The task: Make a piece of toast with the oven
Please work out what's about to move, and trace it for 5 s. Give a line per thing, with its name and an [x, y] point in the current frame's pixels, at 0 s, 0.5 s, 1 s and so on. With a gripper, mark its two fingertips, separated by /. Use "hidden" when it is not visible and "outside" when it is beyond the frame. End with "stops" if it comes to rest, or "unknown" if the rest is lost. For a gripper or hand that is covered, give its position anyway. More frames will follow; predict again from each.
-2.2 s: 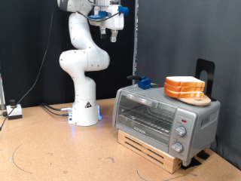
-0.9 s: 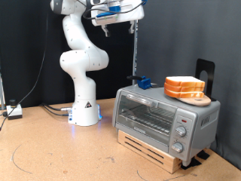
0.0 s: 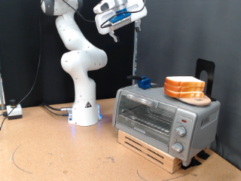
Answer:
glass oven door with grey handle: [144, 117] [144, 117] [144, 117] [144, 117] [144, 117] [144, 117] [144, 117] [144, 117] [144, 118] [140, 120] [137, 125]
gripper: [119, 40]/[137, 32] [121, 46]/[138, 37] [121, 64]/[138, 56] [117, 72]/[134, 62] [114, 75]/[131, 66] [117, 81]/[131, 70] [113, 92]/[128, 81] [115, 96]/[129, 86] [117, 105]/[132, 95] [109, 109]/[125, 100] [95, 118]/[114, 111]

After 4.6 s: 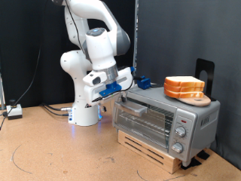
glass oven door with grey handle: [139, 121] [136, 126] [133, 131] [131, 134] [131, 135] [127, 144] [124, 152] stops
gripper: [106, 110]/[123, 102] [93, 120]/[113, 114] [89, 132]/[109, 125] [93, 137]/[113, 130] [97, 141]/[117, 135] [85, 153]/[106, 148] [82, 164]/[103, 161] [74, 165]/[96, 161] [66, 155]/[87, 150] [86, 143]/[104, 131] [95, 123]/[110, 107]

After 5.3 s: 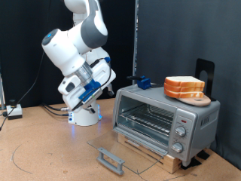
gripper: [94, 112]/[111, 97] [109, 100]/[120, 82] [125, 76]/[125, 60] [130, 66]/[126, 52] [131, 48]/[123, 41] [134, 39]/[123, 36] [130, 37]/[119, 35] [133, 38]/[122, 37] [139, 53]/[129, 50] [141, 59]/[130, 56] [141, 70]/[131, 67]

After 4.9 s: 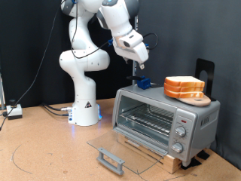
fork with black handle and blue grip block: [144, 82] [144, 82] [144, 82] [144, 82] [145, 83] [145, 78] [145, 72] [141, 71] [126, 72] [111, 72] [119, 66]
gripper: [141, 68]/[130, 64] [144, 77]/[134, 73] [148, 83]/[137, 79] [150, 87]/[139, 82] [148, 86]/[142, 83] [148, 84]/[143, 82] [147, 73]/[142, 71] [142, 74]/[139, 72] [126, 74]/[125, 73] [108, 75]/[107, 73] [117, 68]/[117, 66]

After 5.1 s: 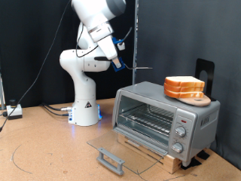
fork with black handle and blue grip block: [122, 64] [127, 66] [128, 70] [129, 73] [136, 76] [140, 76] [142, 76] [143, 76] [148, 76] [154, 77] [160, 77]
gripper: [119, 67]/[119, 65] [124, 68]/[124, 66] [123, 72]/[122, 69] [126, 77]/[125, 74] [134, 79]/[133, 76] [139, 79]/[137, 76] [140, 78]/[139, 75] [141, 78]/[139, 75] [146, 78]/[145, 76] [152, 78]/[151, 76] [159, 80]/[157, 77]

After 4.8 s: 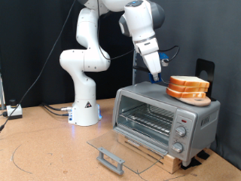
fork with black handle and blue grip block: [158, 77] [164, 78] [168, 74] [162, 72] [150, 72] [136, 71] [122, 70] [99, 70] [86, 73] [81, 82] [81, 95]
bread slice with orange crust: [189, 81] [189, 81] [193, 76] [188, 73] [177, 72] [164, 69] [148, 67] [127, 69] [115, 72] [110, 81] [109, 93]
gripper: [156, 79]/[154, 77] [162, 80]/[160, 77] [166, 77]/[163, 75] [159, 73]/[157, 71] [149, 75]/[147, 72] [135, 73]/[133, 70] [120, 72]/[118, 70] [98, 73]/[97, 71] [79, 77]/[80, 73] [82, 84]/[81, 81] [79, 102]/[77, 98]

